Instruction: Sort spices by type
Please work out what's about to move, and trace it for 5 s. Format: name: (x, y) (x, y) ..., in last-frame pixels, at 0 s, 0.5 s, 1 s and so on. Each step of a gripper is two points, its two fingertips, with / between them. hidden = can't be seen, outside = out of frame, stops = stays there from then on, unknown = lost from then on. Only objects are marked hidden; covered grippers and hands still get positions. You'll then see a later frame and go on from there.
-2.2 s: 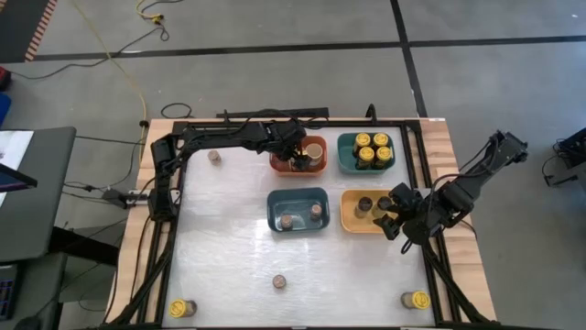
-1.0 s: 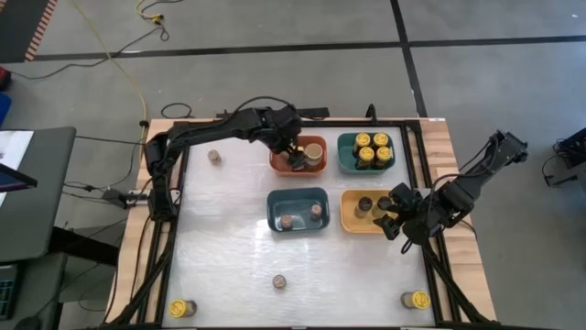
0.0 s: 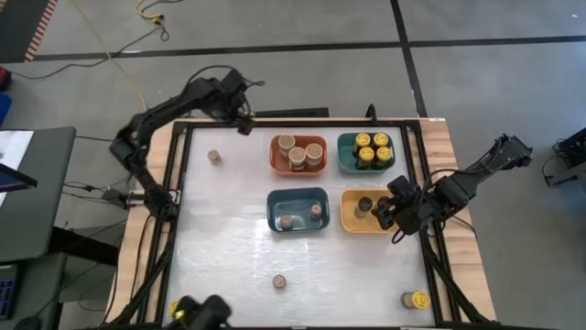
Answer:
robot's left gripper: (230, 122)/(247, 131) (208, 146)/(226, 149) (209, 158)/(226, 159) (210, 158)/(225, 158) (211, 160)/(221, 161) (211, 157)/(221, 158) stops

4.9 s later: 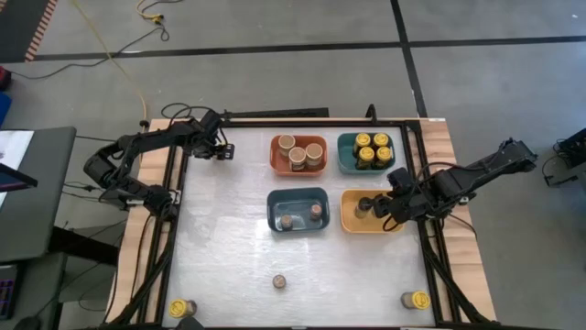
robot's left gripper: (212, 155)/(223, 156) (213, 155)/(222, 156) (217, 159)/(226, 160) (239, 153)/(248, 156) (269, 161)/(279, 166) (297, 190)/(305, 197) (298, 204)/(306, 211) (297, 205)/(306, 212) stops

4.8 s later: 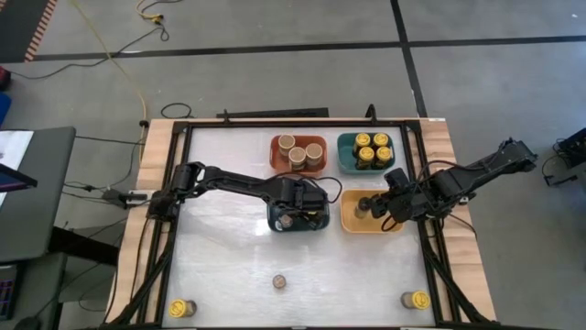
robot's left gripper: (297, 208)/(307, 215) (294, 206)/(309, 216) (291, 204)/(304, 217) (272, 211)/(281, 229) (261, 233)/(266, 253) (249, 240)/(251, 260) stops
robot's right gripper: (364, 202)/(380, 196) (364, 202)/(380, 196) (364, 202)/(380, 196) (364, 202)/(381, 196) (348, 211)/(363, 204) (333, 235)/(348, 222) (371, 266)/(389, 254) (408, 297)/(425, 283) (409, 308)/(426, 295) (412, 310)/(427, 300) (414, 310)/(428, 301)

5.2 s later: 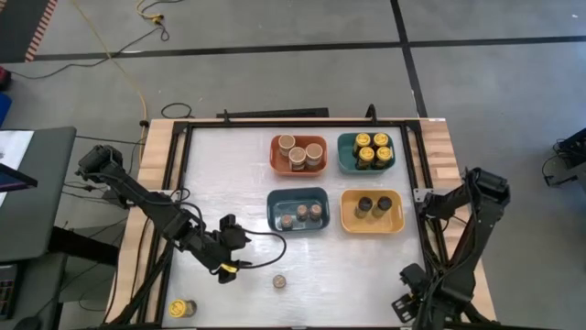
yellow-lidded spice jar: (415, 299) (374, 270) (363, 217) (353, 165) (347, 137) (347, 143) stops
robot's left gripper: (252, 242)/(252, 263) (254, 239)/(254, 260) (248, 209)/(249, 227) (243, 189)/(247, 206) (242, 180)/(248, 196) (242, 176)/(248, 191) stops
robot's right gripper: (411, 306)/(425, 299) (374, 271)/(388, 264) (342, 202)/(354, 191) (345, 142)/(356, 132) (348, 136)/(357, 126) (344, 148)/(353, 139) (340, 147)/(349, 138) (339, 148)/(348, 138) (338, 146)/(347, 136) (336, 147)/(349, 133) (342, 137)/(359, 125)

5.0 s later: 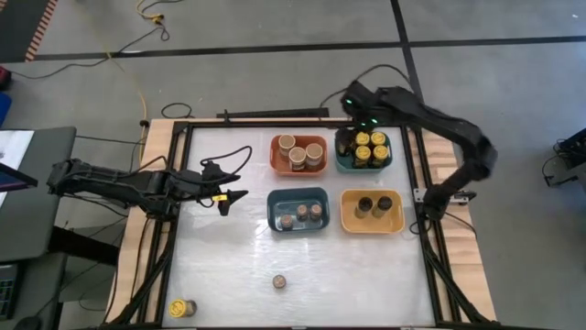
robot's left gripper: (242, 177)/(248, 190) (242, 184)/(249, 199) (226, 220)/(237, 234) (201, 250)/(218, 257) (192, 295)/(209, 302) (180, 295)/(197, 304) (174, 303)/(189, 315) (173, 301)/(185, 317) (170, 300)/(178, 319) (169, 295)/(175, 310) (172, 292)/(180, 310)
robot's right gripper: (342, 137)/(359, 125) (357, 174)/(376, 165) (351, 225)/(371, 216) (361, 242)/(379, 228) (377, 264)/(391, 245) (372, 258)/(387, 241) (365, 249)/(382, 235) (362, 245)/(379, 232) (359, 244)/(376, 231) stops

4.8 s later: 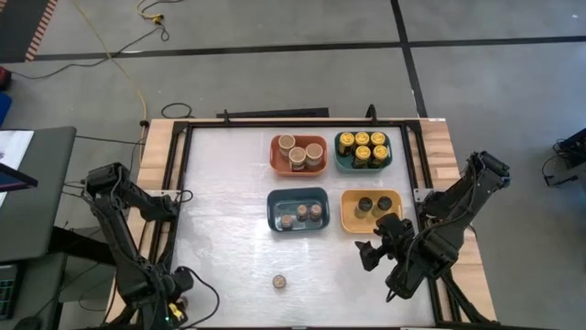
robot's left gripper: (170, 295)/(176, 310) (176, 292)/(182, 305) (186, 289)/(192, 299) (189, 277)/(197, 296) (192, 283)/(199, 307) (173, 291)/(175, 318) (167, 290)/(166, 317) (168, 291)/(167, 310) (185, 268)/(188, 282) (230, 208)/(238, 219) (279, 170)/(288, 179)
robot's right gripper: (356, 241)/(374, 229) (355, 242)/(373, 229) (355, 243)/(372, 230) (355, 243)/(372, 230) (355, 243)/(372, 230) (354, 244)/(371, 231) (351, 241)/(369, 229) (349, 238)/(367, 225) (370, 235)/(385, 220) (375, 200)/(383, 184) (359, 187)/(368, 170)

